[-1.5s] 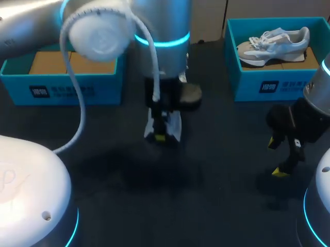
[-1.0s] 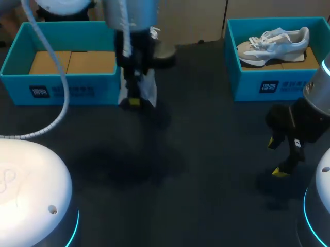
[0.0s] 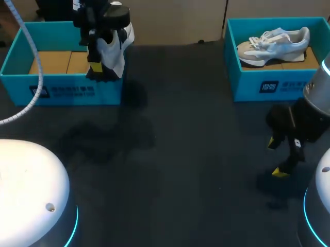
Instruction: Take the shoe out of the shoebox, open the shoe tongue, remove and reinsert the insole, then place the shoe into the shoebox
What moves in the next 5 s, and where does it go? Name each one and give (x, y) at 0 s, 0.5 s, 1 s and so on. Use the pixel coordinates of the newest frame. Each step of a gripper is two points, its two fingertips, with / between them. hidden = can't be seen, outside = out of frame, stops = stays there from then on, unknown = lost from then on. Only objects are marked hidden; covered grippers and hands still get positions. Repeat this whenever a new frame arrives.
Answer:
white sneaker with black logo: (111, 42) (107, 36) (102, 29) (88, 20) (77, 14) (74, 14) (72, 16) (71, 19) (66, 23) (57, 29) (54, 30)
robot's left gripper: (100, 68)/(98, 71) (100, 68)/(98, 71) (90, 53)/(88, 56) (76, 36)/(74, 38) (56, 30)/(54, 32) (44, 26)/(40, 28) (33, 26)/(28, 27) (27, 27)/(21, 28) (18, 23)/(13, 23) (8, 27)/(2, 26) (7, 26)/(2, 25)

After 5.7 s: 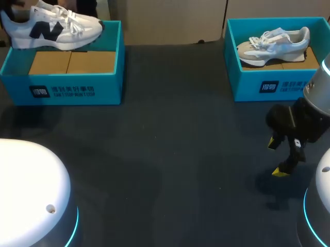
white sneaker with black logo: (52, 28) (55, 33) (57, 42) (58, 51) (60, 57) (61, 61) (63, 63) (64, 65) (65, 67) (65, 70) (66, 72)
robot's left gripper: (7, 27)/(2, 26) (10, 32)/(5, 31) (14, 40)/(9, 39) (16, 48)/(11, 47) (18, 55)/(13, 54) (20, 60)/(16, 59) (23, 62)/(18, 62) (24, 65)/(20, 64) (23, 66)/(19, 65) (25, 71)/(21, 71) (28, 75)/(23, 74)

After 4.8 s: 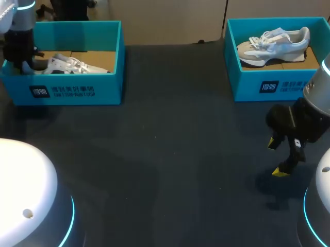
robot's left gripper: (26, 74)/(22, 73) (28, 76)/(24, 75) (29, 76)/(25, 76) (35, 76)/(18, 73) (39, 68)/(15, 66) (37, 59)/(12, 58) (28, 48)/(2, 46) (22, 46)/outside stops
robot's right gripper: (276, 175)/(271, 150) (276, 175)/(271, 150) (276, 175)/(271, 150) (276, 175)/(271, 150) (276, 175)/(271, 150) (276, 175)/(271, 150) (276, 175)/(271, 150) (276, 175)/(271, 150) (276, 175)/(271, 150) (280, 156)/(284, 137) (272, 123)/(286, 109)

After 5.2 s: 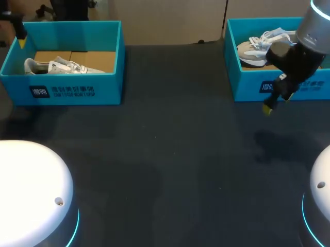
robot's right gripper: (267, 114)/(283, 102) (265, 111)/(281, 99) (269, 107)/(288, 98) (275, 84)/(301, 80) (274, 66)/(301, 61) (273, 64)/(299, 60) (283, 51)/(309, 46) (290, 39)/(315, 35) (289, 36)/(314, 32) (298, 27)/(322, 23) (293, 27)/(316, 22)

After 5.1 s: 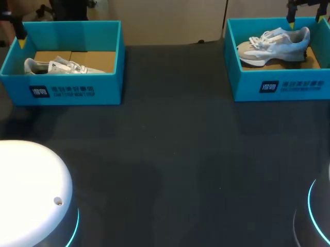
white and beige sneaker: (274, 48) (274, 48) (274, 48) (274, 48) (274, 48) (274, 48) (274, 48) (274, 48) (274, 47) (274, 45) (276, 37)
robot's right gripper: (293, 27)/(316, 22) (294, 30)/(315, 24) (297, 32)/(314, 27) (295, 35)/(314, 29) (296, 38)/(315, 33) (298, 39)/(315, 35) (297, 42)/(314, 38) (298, 45)/(311, 42) (303, 45)/(307, 44) (306, 41)/(310, 39) (310, 35)/(315, 34)

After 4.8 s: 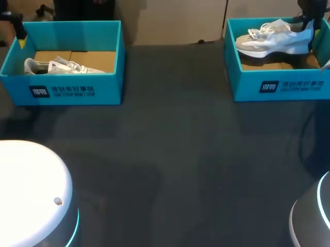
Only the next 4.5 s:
white and beige sneaker: (275, 40) (277, 33) (277, 35) (279, 33) (284, 23) (286, 15) (270, 24) (255, 33) (236, 58) (232, 67)
robot's right gripper: (309, 37)/(313, 36) (313, 33)/(317, 32) (312, 36)/(316, 35) (313, 33)/(317, 32) (322, 22)/(326, 20) outside (324, 13)/(329, 11) (305, 29)/(310, 28) (286, 58)/(292, 56) (281, 68)/(287, 66)

